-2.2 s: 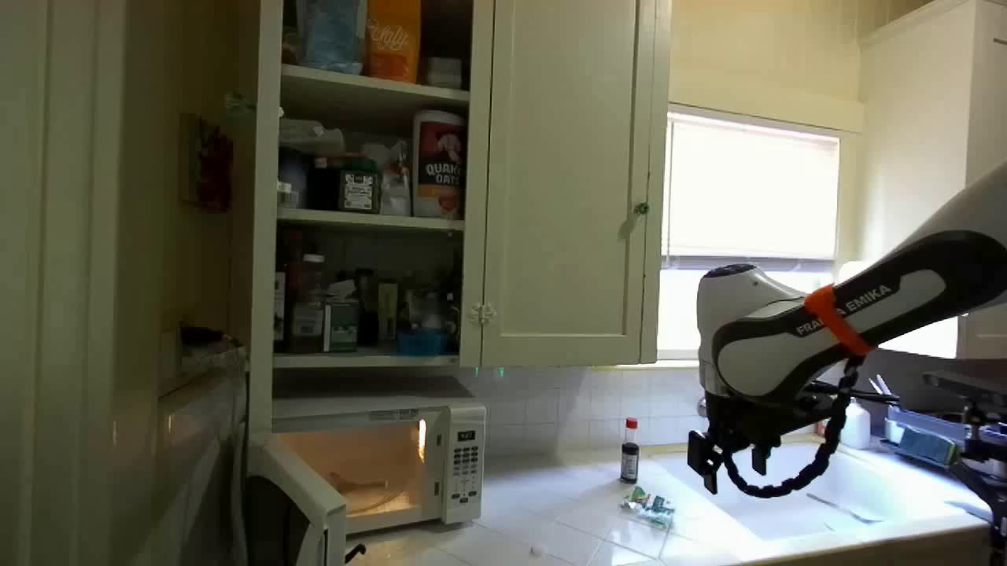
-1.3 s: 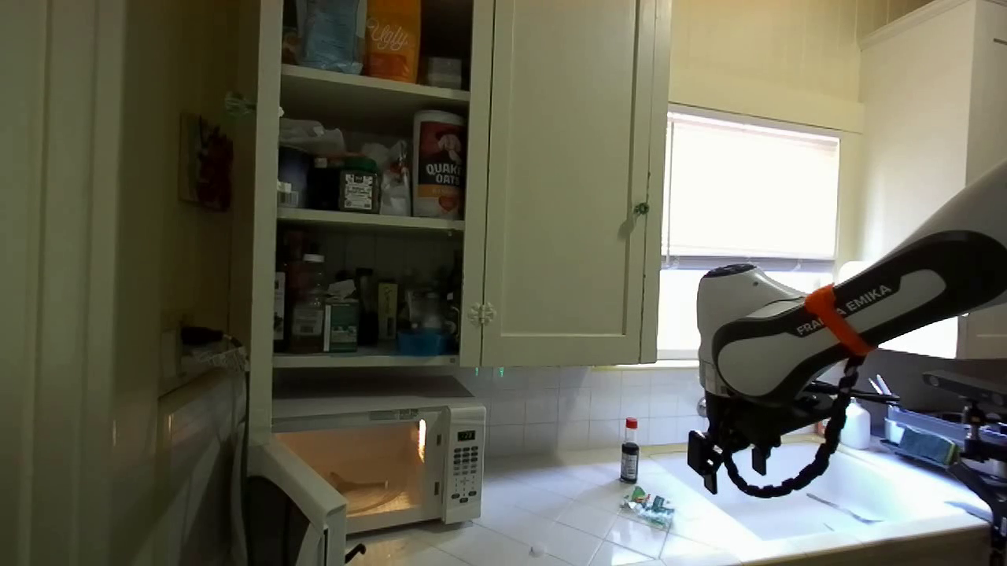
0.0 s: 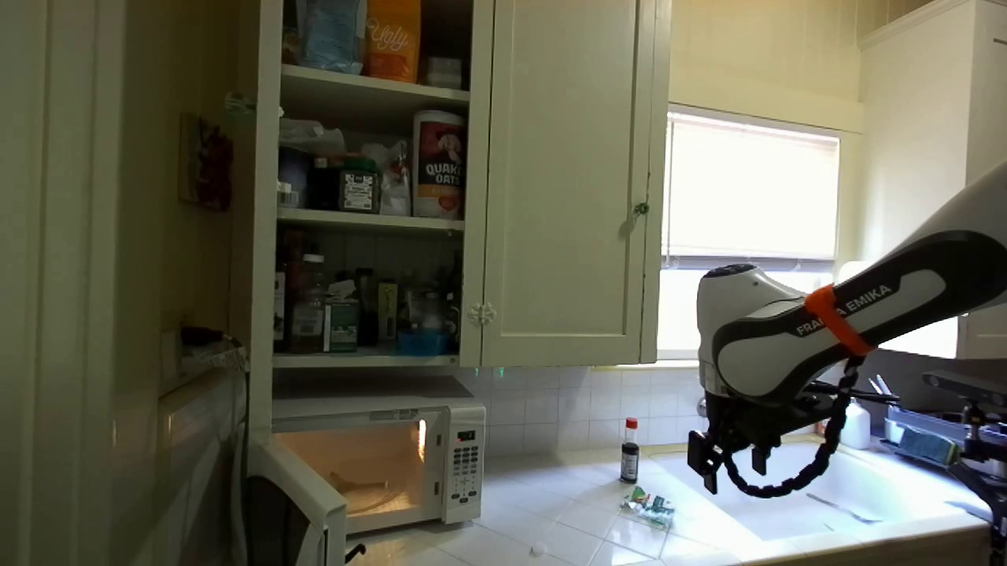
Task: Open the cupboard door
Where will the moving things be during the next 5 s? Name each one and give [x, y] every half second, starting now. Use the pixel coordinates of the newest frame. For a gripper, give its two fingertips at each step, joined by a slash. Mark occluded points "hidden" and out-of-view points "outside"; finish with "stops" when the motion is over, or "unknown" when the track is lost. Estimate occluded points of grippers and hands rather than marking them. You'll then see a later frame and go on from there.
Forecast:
gripper: [757, 471]/[713, 489] [757, 471]/[713, 489] [757, 471]/[713, 489] [757, 471]/[713, 489] [757, 471]/[713, 489] [759, 434]/[714, 446] [759, 369]/[718, 373] [749, 345]/[714, 348] [748, 345]/[714, 348] [748, 330]/[712, 331] [747, 221]/[709, 217]

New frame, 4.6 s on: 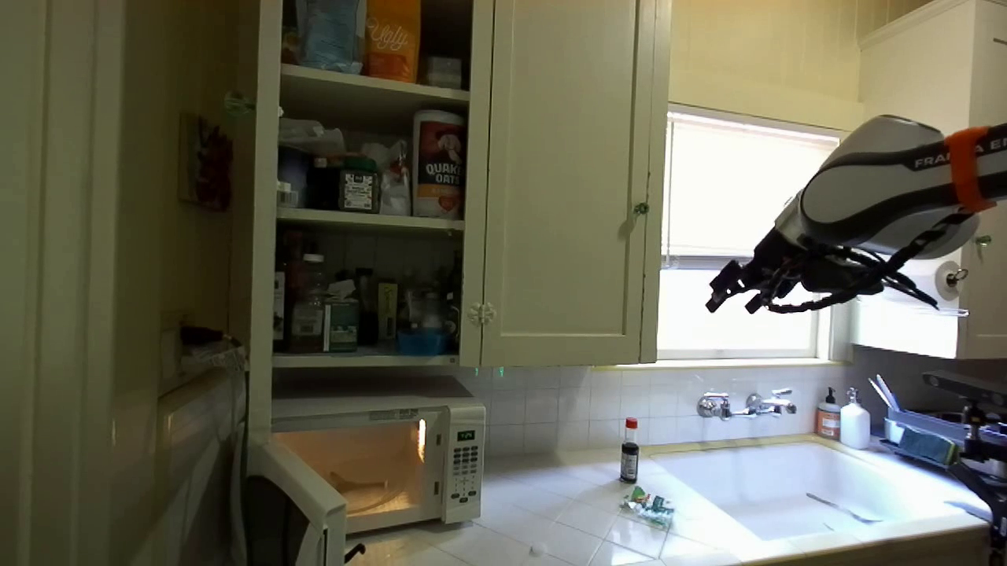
gripper: [747, 311]/[710, 311] [748, 201]/[709, 196] [746, 172]/[705, 164] [746, 171]/[705, 163] [741, 172]/[701, 165] [727, 189]/[689, 182] [709, 188]/[673, 183] [700, 196]/[665, 193] [690, 203]/[656, 199] [674, 205]/[641, 203] [670, 208]/[641, 206]

